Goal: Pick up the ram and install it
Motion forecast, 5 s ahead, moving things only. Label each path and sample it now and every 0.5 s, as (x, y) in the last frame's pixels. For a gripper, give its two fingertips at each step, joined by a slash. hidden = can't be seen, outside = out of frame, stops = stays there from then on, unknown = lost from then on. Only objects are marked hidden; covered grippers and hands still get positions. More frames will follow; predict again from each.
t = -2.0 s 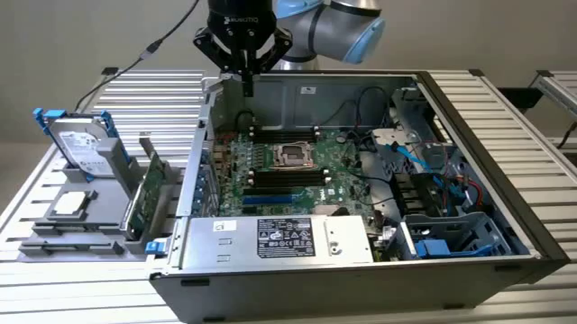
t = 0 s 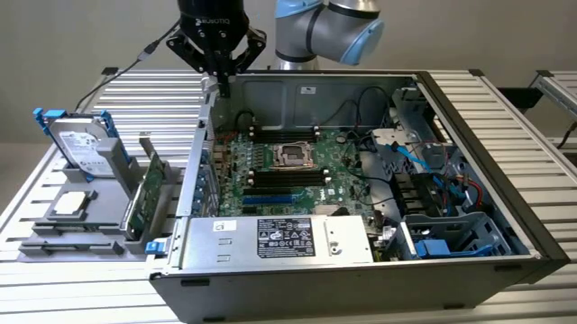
gripper: (227, 94)/(227, 94) (212, 95)/(212, 95) (197, 95)/(196, 95) (181, 96)/(181, 96) (165, 96)/(165, 96) (150, 97)/(149, 97) (134, 97)/(133, 97) (117, 98)/(117, 98) (102, 100)/(101, 100) (88, 103)/(88, 103) (77, 108)/(77, 108)

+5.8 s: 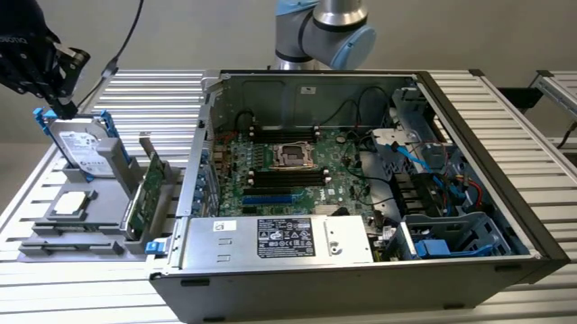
gripper: (69, 115)/(68, 115) (62, 118)/(62, 118) (54, 122)/(54, 122) (48, 127)/(48, 127) (46, 130)/(45, 130) stops

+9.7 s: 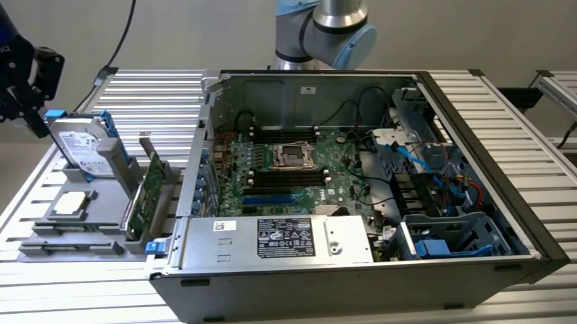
gripper: (40, 133)/(40, 134) (39, 134)/(39, 134) (38, 135)/(38, 135) (38, 136)/(38, 136) (38, 137)/(37, 137) (37, 138)/(37, 138) (37, 139)/(37, 139) (36, 140)/(36, 140) (36, 140)/(36, 141) (40, 135)/(32, 146) (37, 136)/(27, 150)

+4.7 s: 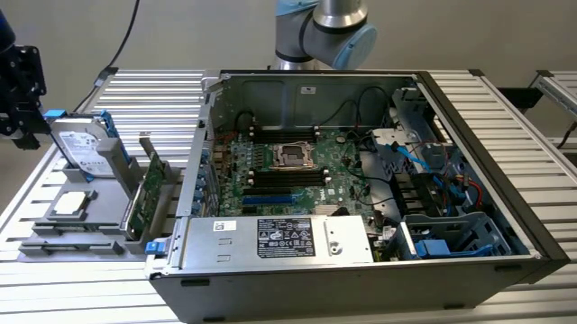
gripper: (40, 134)/(30, 148) (35, 138)/(24, 152) (27, 145)/(16, 160) (21, 157)/(10, 172) (20, 170)/(8, 186) (18, 183)/(6, 200) (19, 193)/(8, 211) (28, 199)/(17, 216) (37, 203)/(26, 221) (44, 207)/(34, 224) (49, 211)/(40, 228)

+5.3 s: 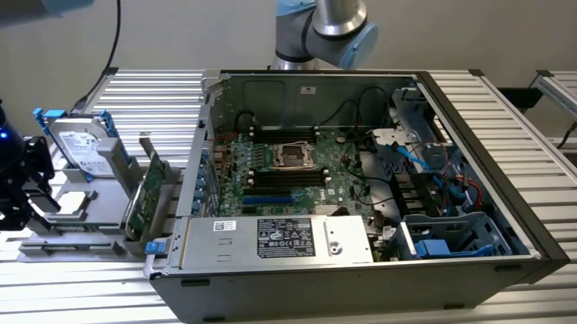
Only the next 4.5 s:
gripper: (51, 213)/(42, 230) (55, 216)/(46, 234) (58, 220)/(50, 237) (61, 223)/(53, 240) (64, 226)/(57, 243) (68, 230)/(61, 246) (72, 231)/(65, 247) (75, 232)/(69, 248) (78, 235)/(72, 250) (80, 237)/(74, 253)

